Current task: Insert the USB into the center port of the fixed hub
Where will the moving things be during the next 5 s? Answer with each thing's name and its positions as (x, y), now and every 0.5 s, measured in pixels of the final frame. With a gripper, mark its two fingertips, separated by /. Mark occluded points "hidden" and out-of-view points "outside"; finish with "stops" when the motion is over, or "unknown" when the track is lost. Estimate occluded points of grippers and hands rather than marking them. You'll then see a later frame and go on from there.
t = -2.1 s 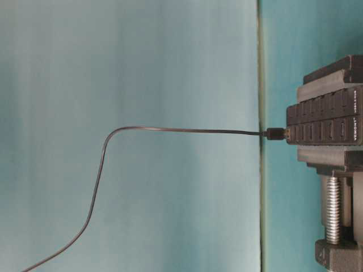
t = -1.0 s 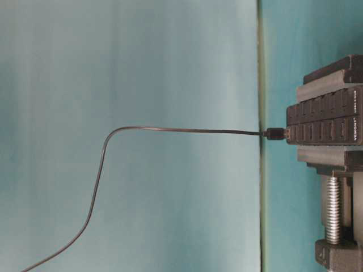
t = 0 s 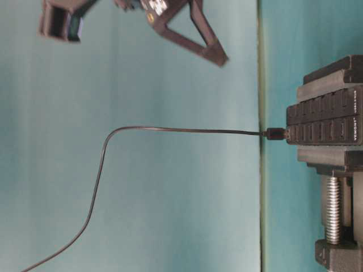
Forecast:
black USB plug with cable: (277, 134) (277, 134) (277, 134) (277, 134) (277, 134) (277, 135) (277, 136) (256, 141) (253, 135) (258, 135) (274, 136)
black robot gripper: (224, 62)/(222, 61) (252, 95)/(250, 93) (261, 109)/(260, 108) (261, 118)/(259, 117) (272, 128)/(269, 126) (282, 138)/(279, 134) (279, 137)/(277, 135) (254, 142)/(253, 140) (251, 135)/(250, 133) (255, 135)/(254, 133) (271, 136)/(269, 134)

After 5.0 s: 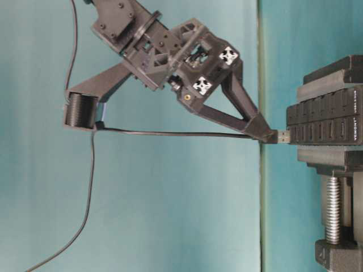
black USB plug with cable: (273, 137) (284, 129) (291, 131) (295, 132) (297, 133) (298, 134) (301, 133) stops
black robot gripper: (271, 137)/(269, 134) (282, 130)/(280, 128) (289, 131)/(286, 130) (293, 134)/(290, 131) (296, 135)/(293, 133) (299, 136)/(296, 134) (304, 136)/(301, 133) (308, 135)/(305, 133) (310, 135)/(307, 133) stops

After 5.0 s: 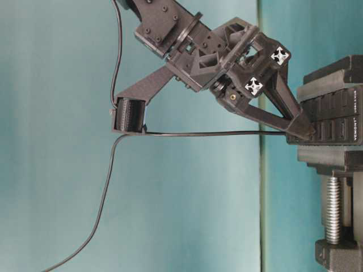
black robot gripper: (312, 135)/(309, 133) (314, 137)/(306, 133) (317, 133)/(302, 130) (311, 125)/(293, 125) (289, 120)/(272, 118) (268, 107)/(253, 107) (262, 105)/(248, 106) (263, 104)/(248, 105) stops

